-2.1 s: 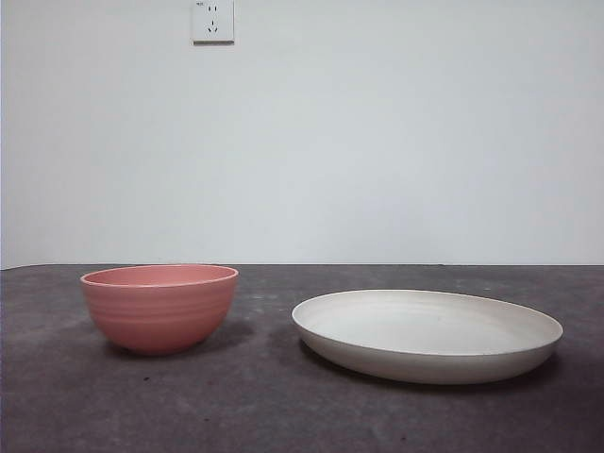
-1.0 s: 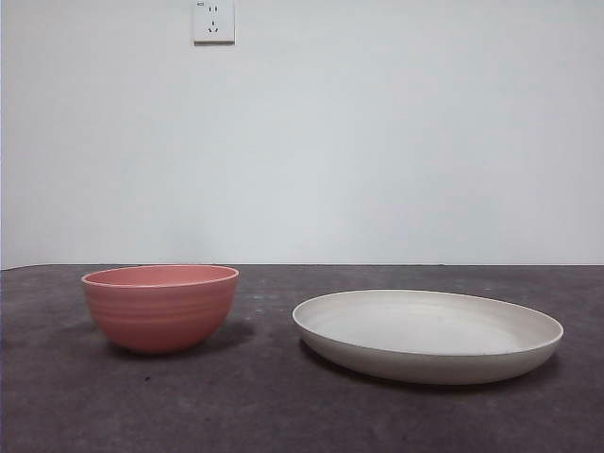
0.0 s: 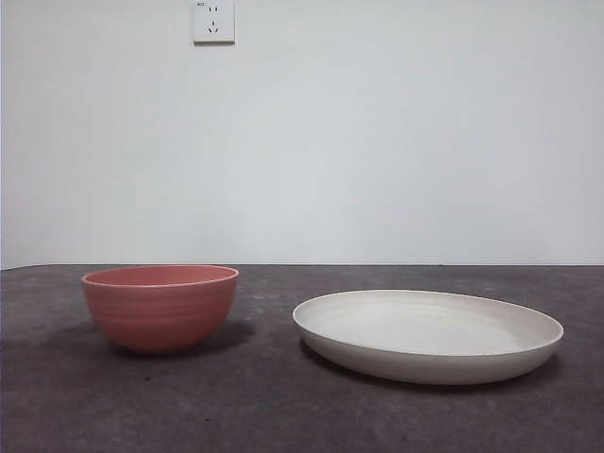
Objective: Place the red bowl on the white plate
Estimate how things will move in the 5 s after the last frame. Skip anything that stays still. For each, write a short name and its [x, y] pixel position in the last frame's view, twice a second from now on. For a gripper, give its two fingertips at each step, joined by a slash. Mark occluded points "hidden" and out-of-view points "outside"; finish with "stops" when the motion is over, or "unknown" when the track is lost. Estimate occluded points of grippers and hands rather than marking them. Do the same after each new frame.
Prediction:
red bowl: [160, 309] [160, 309] [160, 309] [160, 309] [160, 309] [160, 309] [160, 309] [160, 309] [160, 309] [174, 274] [270, 215]
left gripper: outside outside outside [48, 105]/[132, 57] [49, 188]/[140, 158] [55, 287]/[151, 271] [69, 313]/[137, 301] [89, 313]/[111, 308] [91, 305]/[104, 302] [111, 259]/[123, 258] [209, 203]/[220, 202]

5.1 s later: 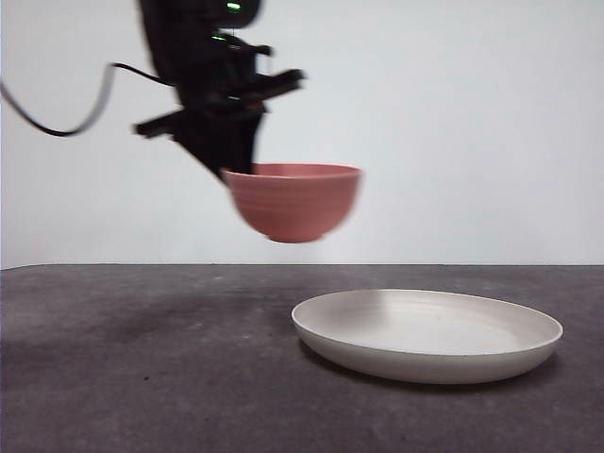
red bowl: [293, 202] [412, 234] [419, 279] [420, 305] stops
left gripper: [232, 192]/[243, 190] [345, 227]/[355, 225] [350, 269]/[361, 267] [346, 294]/[375, 289] [322, 244]/[394, 227] [302, 173]/[395, 143] outside outside outside outside outside

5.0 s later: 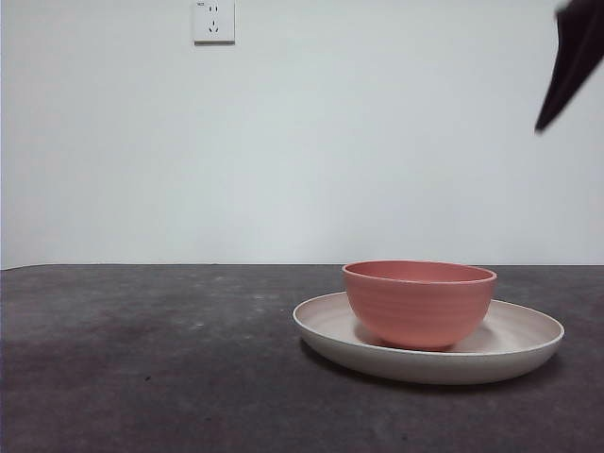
red bowl: [419, 306] [419, 306] [419, 306] [419, 306] [407, 293] [344, 262] [265, 296] [263, 308] stops
white plate: [428, 336] [428, 336] [428, 336] [428, 336] [420, 323] [350, 292] [265, 330] [262, 341] stops
right gripper: [538, 132]/[602, 176] [518, 259]/[581, 306] [498, 312]/[543, 336] [514, 337]/[526, 342] [508, 318]/[518, 322] [441, 286]/[452, 289] [369, 318]/[383, 322] [372, 298]/[409, 311] [429, 138]/[501, 172] [462, 0]/[536, 34] outside

